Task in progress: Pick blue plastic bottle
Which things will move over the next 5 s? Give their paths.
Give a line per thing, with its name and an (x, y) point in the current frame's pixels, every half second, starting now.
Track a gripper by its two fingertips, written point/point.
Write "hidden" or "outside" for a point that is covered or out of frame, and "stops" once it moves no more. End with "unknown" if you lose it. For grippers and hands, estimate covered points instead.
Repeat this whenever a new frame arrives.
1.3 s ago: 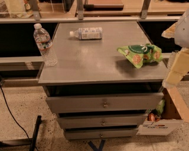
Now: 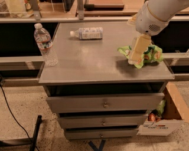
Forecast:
robot gripper: (132, 62)/(128, 23) (124, 53)/(123, 17) (116, 44)/(118, 11) (110, 38)/(113, 7) (105, 38)/(111, 9) (101, 39)/(109, 11) (100, 39)/(108, 11) (98, 39)/(107, 12) (95, 40)/(106, 14) (91, 43)/(103, 19) (89, 45)/(100, 22)

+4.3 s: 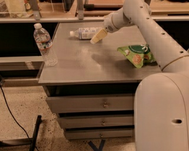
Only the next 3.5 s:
blue plastic bottle with white label: (87, 34) (87, 34) (87, 34) (85, 34) (83, 34) (82, 34) (81, 34) (82, 31)
robot gripper: (92, 42)/(104, 17) (90, 44)/(101, 21) (88, 44)/(98, 24) (89, 39)/(96, 26) (89, 38)/(94, 27) (88, 38)/(93, 27) (88, 36)/(91, 26) (89, 32)/(92, 22)

